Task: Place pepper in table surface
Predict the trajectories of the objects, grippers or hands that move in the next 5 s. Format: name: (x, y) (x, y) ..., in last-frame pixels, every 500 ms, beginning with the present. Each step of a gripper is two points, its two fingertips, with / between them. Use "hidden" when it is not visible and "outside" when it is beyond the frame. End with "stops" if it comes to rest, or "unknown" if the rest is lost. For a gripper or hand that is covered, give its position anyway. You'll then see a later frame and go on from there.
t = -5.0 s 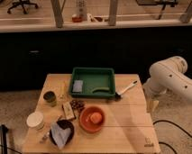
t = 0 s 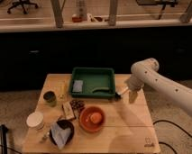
robot's right gripper: (131, 102)/(126, 84) (128, 99)/(123, 81) (122, 94)/(117, 76) (116, 91)/(110, 74) (111, 90)/(105, 74) (108, 90)/(102, 74) (107, 90)/(101, 74) (106, 91)/(101, 75) (106, 93)/(101, 78) (105, 94)/(101, 80) (104, 92)/(102, 87)

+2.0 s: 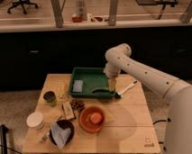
green chili pepper: (100, 89) (100, 89) (100, 89) (100, 89) (100, 89) (100, 89) (102, 89) (103, 89) (105, 90) (107, 91) (109, 92)
robot's right gripper: (111, 90)/(105, 74) (108, 90)/(102, 74) (107, 90)/(101, 74) (106, 91)/(101, 75) (106, 93)/(101, 78) (105, 94)/(101, 80) (104, 92)/(102, 87) (104, 90)/(104, 90) (104, 88)/(104, 87) (105, 85)/(105, 84) (107, 83)/(106, 82)

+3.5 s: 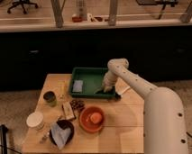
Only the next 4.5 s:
green chili pepper: (103, 89) (105, 90) (107, 91) (109, 92) (110, 93) (112, 94) (114, 95) (116, 96) (118, 97) (120, 98)
robot's right gripper: (104, 90)/(104, 90) (104, 88)/(104, 87) (105, 85)/(105, 84) (107, 83)/(106, 82) (108, 81)/(108, 80) (111, 83)/(111, 82) (115, 85)/(115, 84) (120, 89)/(120, 87) (124, 92)/(124, 91) (126, 97)/(126, 96)

